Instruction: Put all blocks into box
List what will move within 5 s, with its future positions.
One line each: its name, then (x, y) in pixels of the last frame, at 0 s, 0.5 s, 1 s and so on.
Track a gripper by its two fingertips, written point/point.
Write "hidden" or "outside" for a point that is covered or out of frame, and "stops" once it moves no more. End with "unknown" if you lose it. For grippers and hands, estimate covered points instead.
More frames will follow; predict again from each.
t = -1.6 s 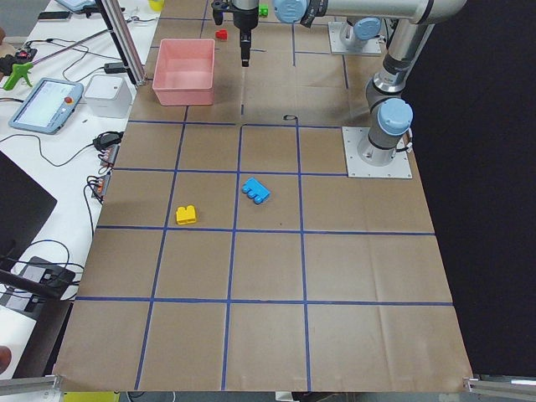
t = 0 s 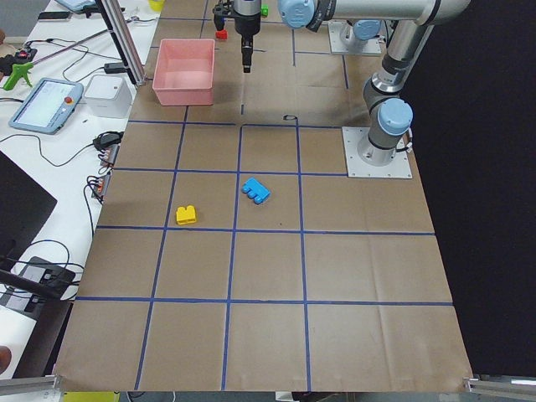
robot's left gripper: (247, 74)/(247, 57) (248, 124)/(252, 103) (258, 158)/(269, 136) (246, 165)/(267, 149) (235, 179)/(257, 167) (235, 188)/(255, 176) (240, 192)/(260, 180) (245, 196)/(263, 185) (247, 197)/(261, 187) (248, 194)/(255, 190) (248, 193)/(251, 191)
robot's right gripper: outside outside outside outside outside (265, 3)/outside (266, 9)/(265, 0) (266, 11)/(264, 2) stops

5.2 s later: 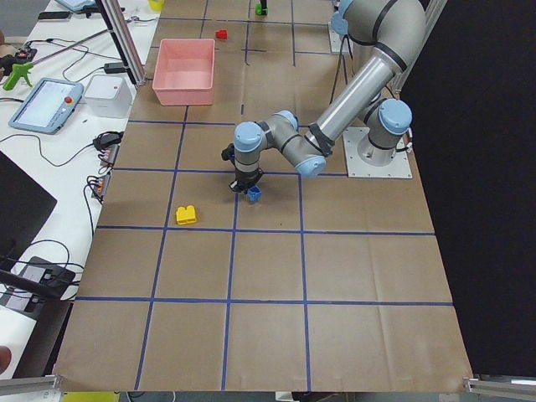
blue block: (253, 192) (233, 165) (213, 138) (204, 114) (196, 91) (187, 68) (191, 78) (193, 82) hidden hidden (193, 82)
green block: (260, 9) hidden hidden hidden hidden hidden (206, 64) stops
robot's left gripper: (246, 192)/(247, 191) (231, 184)/(233, 183) (205, 141)/(206, 139) (189, 96)/(190, 95) (191, 66)/(191, 65) (189, 69)/(189, 67) (186, 72)/(184, 60) (184, 71)/(182, 53) (188, 96)/(192, 78) (199, 143)/(203, 122) (210, 188)/(210, 165)
robot's right gripper: (264, 15)/(263, 7) (260, 8)/(259, 1) outside outside (207, 27)/(201, 23) (194, 39)/(187, 34) (195, 36)/(185, 30) (199, 21)/(191, 15) (216, 5)/outside (216, 14)/(213, 3) (222, 28)/(223, 18)

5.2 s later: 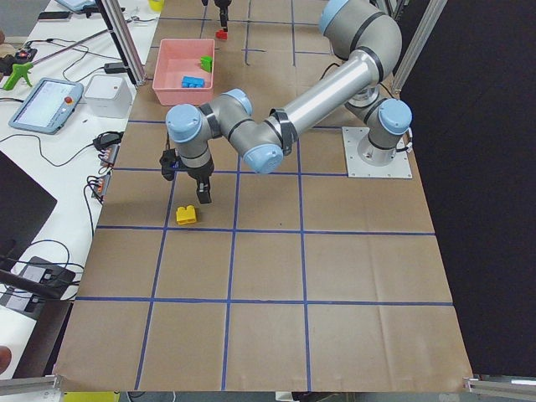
yellow block: (186, 215) (186, 215) (186, 215) (186, 215) (186, 215) (186, 215) (186, 215) (184, 200) (184, 160) (187, 115) (191, 70)
red block: (221, 34) (221, 34) (218, 30) (214, 23) (210, 15) (195, 19) (182, 50) (183, 79) stops
robot's left gripper: (208, 201)/(208, 176) (192, 220)/(190, 196) (183, 218)/(180, 195) (191, 219)/(186, 197) (192, 224)/(188, 202) (190, 226)/(186, 205) (190, 224)/(187, 209) (187, 217)/(185, 202) (185, 158)/(187, 144) (185, 98)/(189, 85) (192, 64)/(193, 53)
robot's right gripper: (226, 32)/(227, 22) (226, 37)/(227, 26) (225, 40)/(227, 30) (226, 41)/(227, 37) (222, 24)/(222, 21) (203, 22)/(203, 20) (184, 45)/(183, 44) (184, 50)/(182, 48) (191, 39)/(189, 35) (210, 12)/(207, 4) outside

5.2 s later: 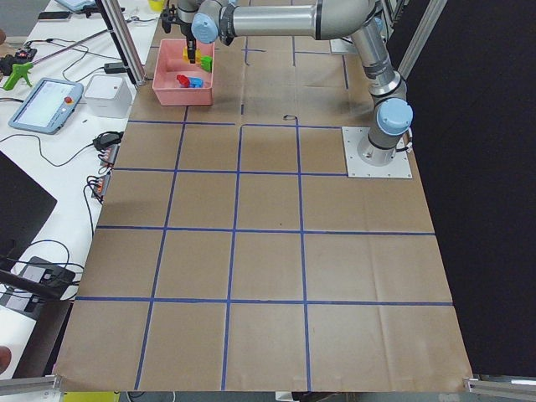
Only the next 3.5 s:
yellow block: (192, 54) (190, 63) (195, 74) (200, 85) stops
robot's left gripper: (193, 63)/(194, 52) (191, 71)/(191, 60) (195, 69)/(195, 52) (220, 60)/(218, 44) (244, 64)/(245, 46) (247, 65)/(250, 48) stops

